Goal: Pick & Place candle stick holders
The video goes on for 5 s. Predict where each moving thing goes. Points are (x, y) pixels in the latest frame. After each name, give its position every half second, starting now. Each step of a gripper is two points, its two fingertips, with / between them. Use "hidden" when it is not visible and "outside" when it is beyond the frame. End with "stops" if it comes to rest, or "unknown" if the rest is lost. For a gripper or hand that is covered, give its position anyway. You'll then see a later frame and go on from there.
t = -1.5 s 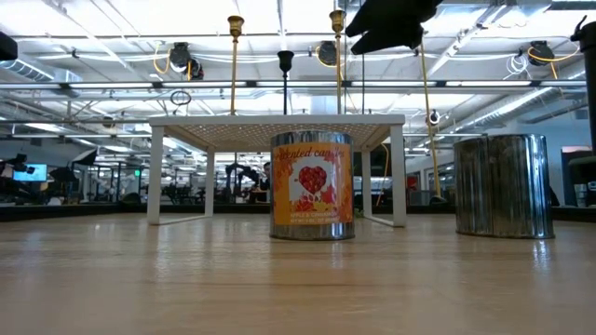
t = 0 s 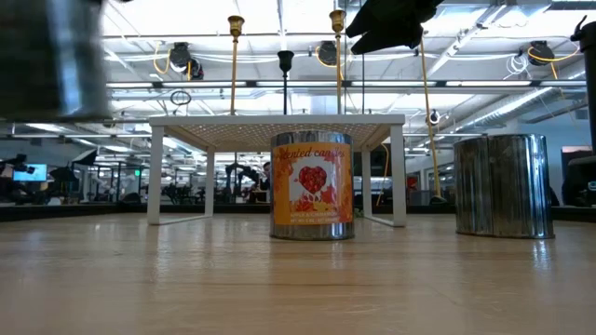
silver candle tin with orange label: (45, 48) (101, 61) (156, 74) (212, 87) (207, 86) (207, 86) (206, 86) (203, 87) (200, 88) (196, 89) (188, 89)
white metal mesh shelf: (277, 163) (277, 163) (277, 163) (277, 163) (277, 163) (277, 163) (275, 163) (269, 163) (262, 164) (256, 164) (250, 164)
black candlestick holder: (285, 87) (285, 87) (285, 87) (285, 87) (285, 87) (285, 87) (284, 87) (281, 87) (277, 87) (274, 87) (271, 87)
gold candlestick holder: (338, 67) (338, 67) (338, 67) (338, 67) (338, 67) (338, 67) (337, 67) (334, 67) (331, 66) (327, 66) (324, 66)
robot's left gripper: (92, 44)/(92, 44) (207, 54)/(207, 54) (217, 70)/(217, 70) (217, 71)/(217, 71) (220, 72)/(218, 71) (214, 38)/(211, 36) outside (203, 16)/(200, 14) (204, 10)/(201, 8) stops
robot's right gripper: (348, 33)/(354, 49) (348, 33)/(354, 49) (349, 33)/(354, 48) (349, 34)/(354, 49) (349, 34)/(354, 49) (364, 30)/(359, 53) (333, 42)/(333, 65) (333, 72)/(340, 90) (339, 120)/(349, 133) (325, 154)/(335, 165) (345, 113)/(351, 126)

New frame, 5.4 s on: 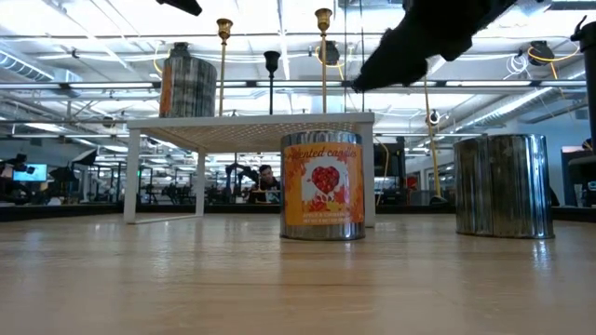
silver candle tin with orange heart label: (322, 185) (322, 185) (318, 186) (314, 186) (315, 186) (318, 183) (284, 110) (264, 34) (272, 75) (278, 84) (282, 87)
robot's right gripper: (361, 79)/(353, 92) (347, 102)/(331, 110) (341, 141)/(331, 143) (331, 138)/(320, 136) (337, 153)/(327, 150) (344, 159)/(343, 159) (300, 69)/(300, 69) outside (278, 46)/(278, 46) (281, 63)/(281, 64) (274, 56)/(273, 59)

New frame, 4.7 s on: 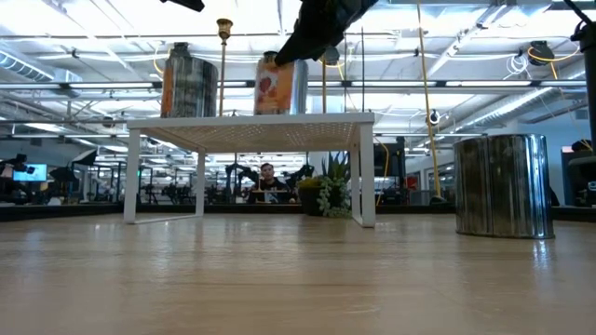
silver candle tin with orange heart label: (280, 87) (283, 87) (286, 87) (286, 87) (283, 87) (274, 87) (272, 87) (266, 88) stops
robot's left gripper: (202, 9)/(200, 7) (202, 9)/(200, 7) (202, 10)/(200, 6) outside outside outside stops
robot's right gripper: (278, 61)/(278, 62) (273, 53)/(272, 56) (301, 16)/(299, 25) (324, 81)/(326, 84) (316, 83)/(318, 89) (301, 92)/(303, 98) (299, 86)/(301, 92) (296, 92)/(298, 98) (318, 78)/(319, 85) (410, 37)/(401, 57) (521, 96)/(513, 109)

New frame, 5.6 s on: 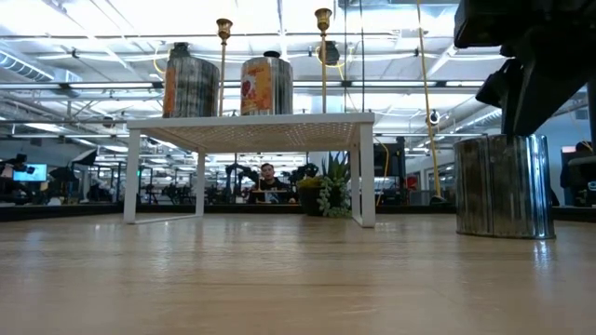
shiny silver candle tin: (504, 186) (504, 186) (504, 186) (491, 181) (455, 151) (395, 88) (346, 42) (337, 65) (333, 79) (336, 82) (338, 84)
robot's right gripper: (516, 137)/(506, 144) (504, 142)/(495, 147) (506, 142)/(495, 146) (507, 172)/(503, 173) (458, 90)/(458, 91) outside (346, 26)/(346, 26) (340, 50)/(340, 51) (338, 55)/(338, 56) stops

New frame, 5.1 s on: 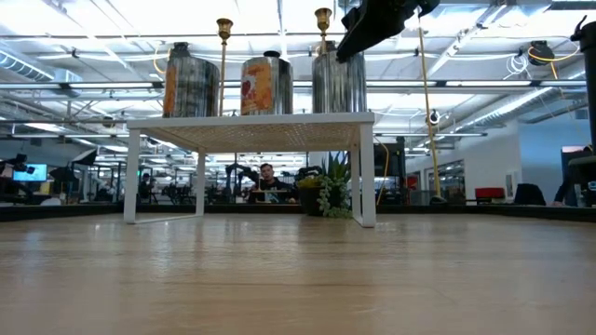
robot's left gripper: outside outside outside outside outside outside outside (154, 48)/(149, 46) (150, 54)/(147, 52) (139, 67)/(135, 65) (143, 73)/(139, 72)
robot's right gripper: (339, 55)/(336, 56) (330, 26)/(328, 28) (375, 54)/(374, 55) (362, 87)/(361, 88) (364, 64)/(363, 66) outside outside (455, 20)/(454, 20) (470, 32)/(470, 32) (485, 38)/(485, 38) (489, 53)/(489, 53)

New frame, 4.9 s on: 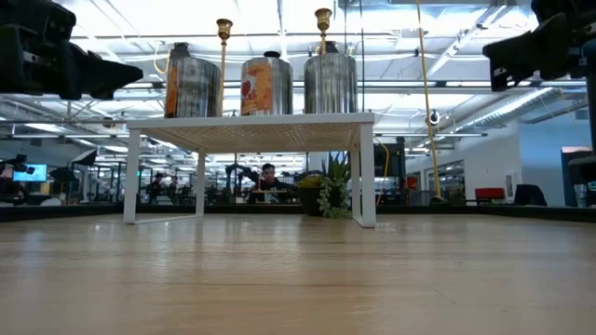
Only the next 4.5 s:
robot's right gripper: (490, 43)/(490, 43) (481, 69)/(481, 69) (463, 100)/(463, 101) stops

